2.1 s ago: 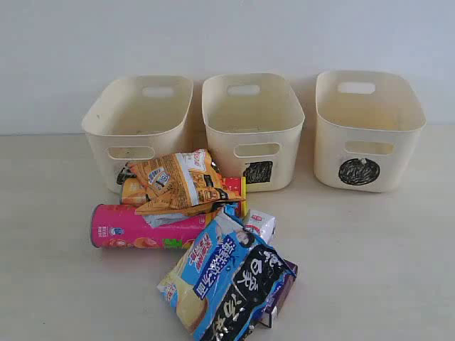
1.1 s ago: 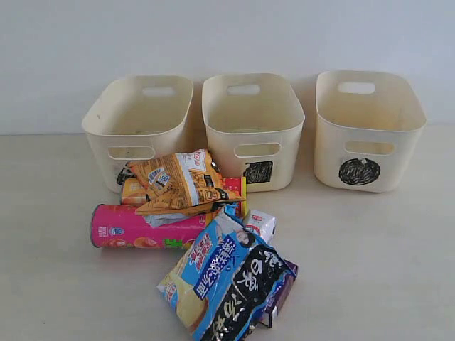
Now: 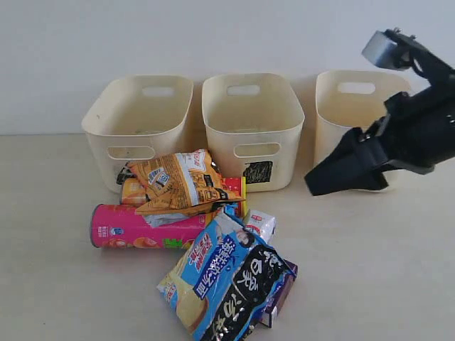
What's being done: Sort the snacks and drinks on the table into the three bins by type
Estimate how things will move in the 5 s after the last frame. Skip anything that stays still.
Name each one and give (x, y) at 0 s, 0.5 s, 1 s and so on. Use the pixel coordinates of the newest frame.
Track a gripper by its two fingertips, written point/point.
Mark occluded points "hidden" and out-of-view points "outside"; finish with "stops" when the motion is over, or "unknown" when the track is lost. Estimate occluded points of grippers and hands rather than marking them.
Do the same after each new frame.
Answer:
blue noodle packet: (225, 278) (225, 278) (225, 278) (225, 278) (225, 278) (223, 278) (223, 280) (219, 255) (214, 208) (221, 163) (282, 126)
robot's right gripper: (308, 191)/(344, 175) (256, 227)/(292, 210) (244, 228)/(278, 212) (227, 254)/(261, 233) (216, 268)/(252, 247) (210, 284)/(240, 264) (221, 277)/(230, 271) (219, 271)/(228, 265) (210, 252)/(219, 245) (222, 139)/(231, 136) (319, 58)/(329, 58)

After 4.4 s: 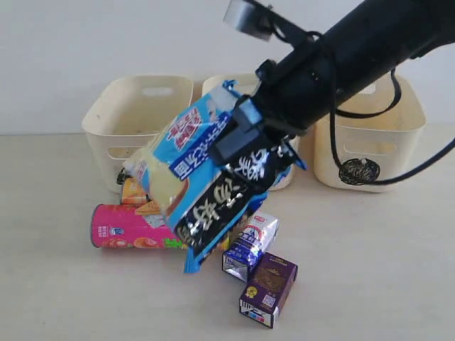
blue noodle packet: (209, 170) (270, 133) (331, 96) (392, 58) (362, 76) (337, 92) (332, 97) (343, 113) (350, 135) (352, 142) (352, 142)
cream bin with black circle: (368, 131) (368, 131) (368, 131) (368, 131) (364, 130) (359, 129) (349, 131) stops
robot's right gripper: (208, 162)/(217, 158) (300, 69)/(309, 69) (371, 17)/(383, 17) (387, 58)/(400, 56) (352, 83)/(362, 81) (317, 97)/(327, 95) (317, 90)/(338, 84) (332, 54)/(370, 41) (346, 74)/(346, 74) (312, 118)/(312, 118) (229, 170)/(232, 169)

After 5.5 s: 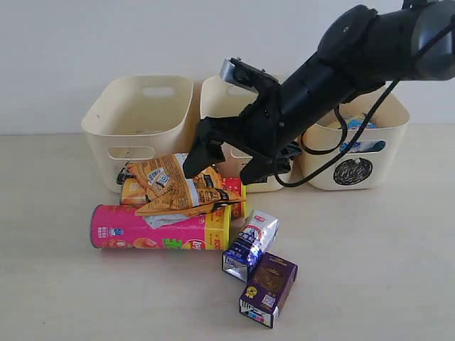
orange snack bag: (182, 184) (182, 184) (180, 186) (178, 186) (176, 185) (183, 176) (195, 134) (274, 63) (316, 57) (358, 52) (354, 76)
robot's right gripper: (184, 173)/(237, 179) (193, 187)/(245, 194) (179, 177)/(229, 193) (172, 170)/(219, 192) (168, 183)/(204, 196) (177, 166)/(193, 171) (190, 120)/(204, 126) (272, 49)/(284, 57) (329, 27)/(343, 31) (357, 38)/(371, 41) (348, 73)/(361, 75)

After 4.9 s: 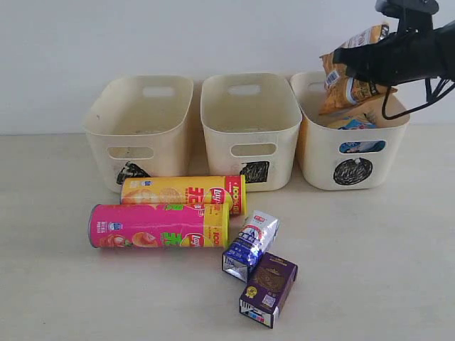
orange snack bag: (357, 70) (345, 100) (340, 112) (340, 112) (340, 112) (340, 112) (340, 112) hidden (340, 112) stops
robot's right gripper: (349, 69)/(363, 71) (334, 76)/(372, 80) (337, 64)/(363, 61) (355, 82)/(355, 82) (366, 115)/(367, 115) (313, 194)/(313, 194) (301, 283)/(301, 283) (272, 303)/(253, 288) (288, 317)/(236, 292) (291, 314)/(240, 298) (289, 304)/(241, 293)

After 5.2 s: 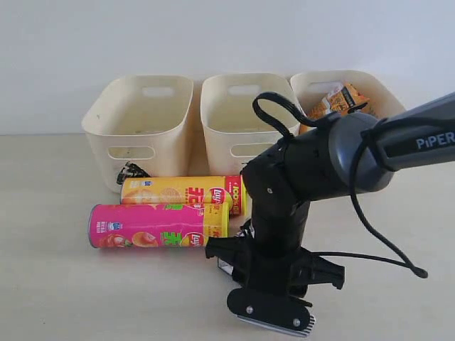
purple drink carton: hidden hidden hidden hidden (255, 128) (256, 67) (249, 85) (250, 107) (258, 146) (266, 154) (266, 154)
robot's right gripper: (282, 302)/(250, 294) (285, 307)/(254, 300) (297, 290)/(263, 277) (288, 246)/(272, 215) (250, 144)/(268, 120) (241, 73)/(266, 62) (236, 87)/(258, 78) (234, 103)/(255, 94) (228, 108)/(260, 95) (239, 98)/(272, 82) (282, 122)/(315, 97)

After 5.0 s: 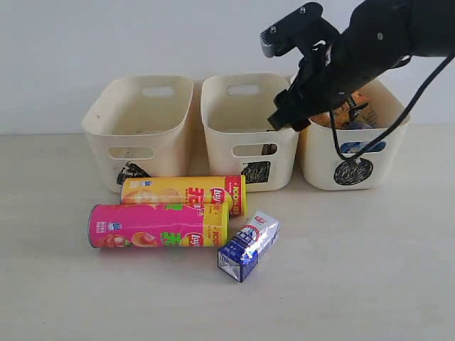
blue and white milk carton: (249, 246) (249, 246) (249, 246) (249, 246) (249, 246) (248, 246) (248, 245) (253, 238) (261, 227) (268, 190) (255, 111)
pink chips can: (159, 225) (159, 225) (159, 225) (159, 225) (159, 225) (157, 225) (154, 225) (151, 226) stops
robot's right gripper: (282, 122)/(315, 97) (290, 157)/(294, 152) (278, 201)/(272, 189) (275, 238)/(255, 197) (267, 252)/(248, 213) (266, 253)/(245, 215) (263, 258)/(240, 221) (271, 254)/(252, 228) (280, 235)/(259, 209) (292, 206)/(276, 177) (262, 115)/(270, 86)

